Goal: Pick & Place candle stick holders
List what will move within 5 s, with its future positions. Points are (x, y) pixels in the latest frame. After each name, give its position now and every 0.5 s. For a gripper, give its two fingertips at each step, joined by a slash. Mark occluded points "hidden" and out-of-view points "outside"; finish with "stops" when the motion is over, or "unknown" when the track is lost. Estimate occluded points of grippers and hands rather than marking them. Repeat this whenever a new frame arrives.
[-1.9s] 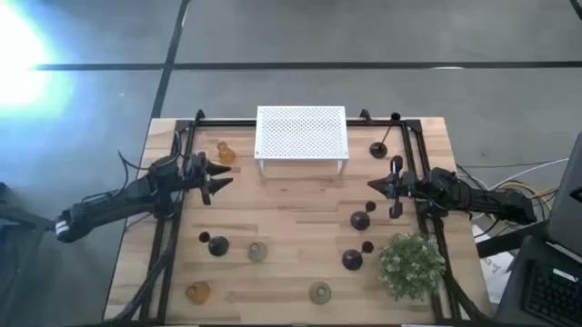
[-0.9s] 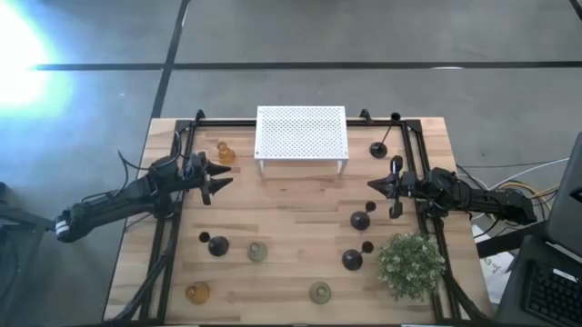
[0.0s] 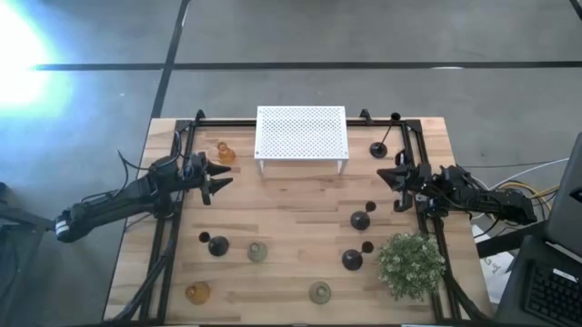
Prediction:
tall black candlestick holder: (386, 135) (386, 135) (386, 135) (386, 135) (386, 135) (386, 135) (386, 135) (386, 135) (386, 130) (381, 107) (364, 99)
robot's right gripper: (377, 170)/(377, 170) (404, 144)/(404, 144) (397, 135)/(397, 135) (392, 146)/(392, 146) (389, 148)/(394, 147) (385, 137)/(395, 137) (383, 130)/(393, 129) (381, 127)/(390, 126) (383, 121)/(383, 121) (375, 94)/(375, 94) (345, 87)/(345, 87)

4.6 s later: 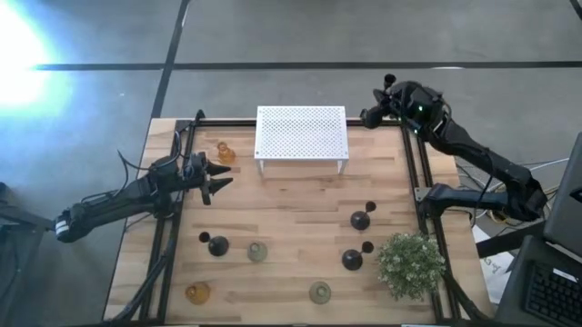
tall black candlestick holder: (379, 102) (360, 98) (341, 95) (336, 92) stops
robot's right gripper: (372, 91)/(372, 91) (339, 86)/(339, 86) (325, 85)/(325, 85) (331, 85)/(331, 85) (330, 87)/(330, 87) (330, 87)/(330, 87) (328, 88)/(331, 85) (328, 90)/(335, 81) (347, 100)/(354, 91) (365, 126)/(369, 117) (373, 169)/(374, 161)

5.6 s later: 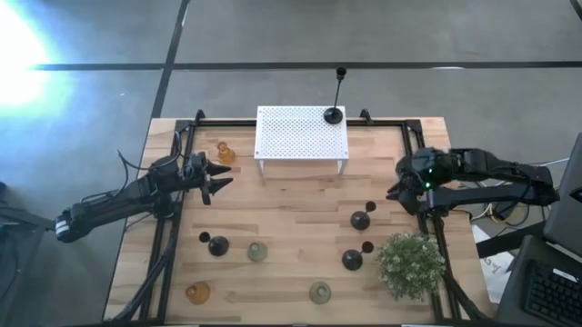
short black candlestick holder: (364, 215) (364, 215) (364, 215) (364, 215) (363, 216) (362, 214) (360, 203) (350, 176) (333, 148) (315, 120) (308, 109)
robot's right gripper: (386, 199)/(387, 194) (381, 215)/(382, 212) (371, 220)/(372, 216) (364, 220)/(365, 214) (362, 218)/(362, 213) (361, 215)/(361, 215) (358, 201)/(358, 201) (350, 171)/(350, 171) (323, 142)/(323, 142) (307, 111)/(307, 110) (309, 103)/(309, 103)

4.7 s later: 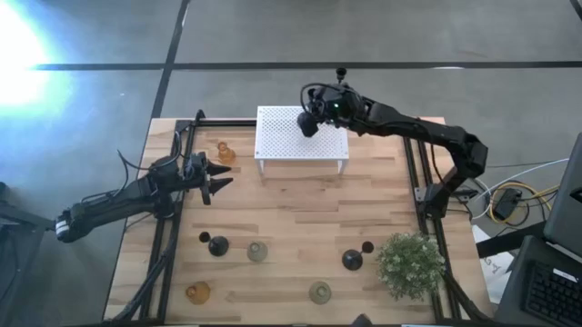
robot's right gripper: (309, 104)/(309, 104) (308, 104)/(309, 104) (310, 103)/(310, 103) (313, 106)/(313, 105) (312, 108)/(312, 108) (314, 109)/(314, 109) (314, 111)/(315, 111) (310, 113)/(318, 108) (327, 125)/(336, 118) (344, 151)/(349, 142) (371, 191)/(372, 181)

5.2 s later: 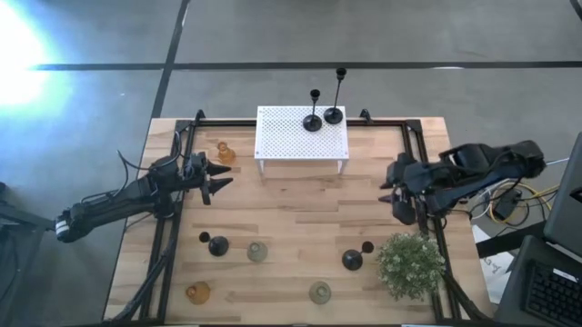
medium black candlestick holder: (357, 255) (357, 255) (357, 255) (357, 255) (354, 259) (350, 252) (345, 233) (339, 213) (316, 208) (297, 213) (292, 207)
robot's left gripper: (232, 171)/(234, 180) (232, 171)/(234, 180) (232, 170)/(234, 179) (232, 170)/(234, 179) (232, 170)/(234, 179) (232, 171)/(234, 179) (232, 169)/(234, 176) (235, 174)/(233, 184) (261, 191)/(257, 203) (287, 198)/(281, 211) (297, 201)/(290, 214)
robot's right gripper: (379, 200)/(380, 191) (382, 235)/(382, 227) (371, 255)/(371, 248) (359, 263)/(359, 256) (354, 256)/(353, 255) (351, 248)/(351, 248) (348, 228)/(348, 227) (341, 208)/(341, 208) (318, 204)/(318, 203) (300, 208)/(300, 208) (295, 203)/(295, 203)

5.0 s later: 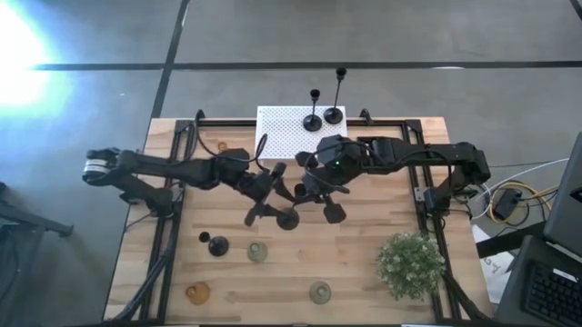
medium black candlestick holder: (292, 207) (293, 208) (292, 207) (284, 192) (271, 165) (266, 130) (270, 105) (268, 98) stops
robot's left gripper: (297, 201)/(290, 214) (302, 202)/(297, 212) (298, 205)/(298, 205) (292, 191)/(292, 191) (273, 163)/(273, 163) (268, 122)/(268, 122) (270, 100)/(270, 100) (269, 94)/(269, 94) stops
robot's right gripper: (295, 203)/(295, 203) (295, 204)/(295, 204) (296, 204)/(296, 203) (328, 212)/(325, 204) (338, 204)/(337, 198) (345, 201)/(344, 195) (340, 194)/(340, 190) stops

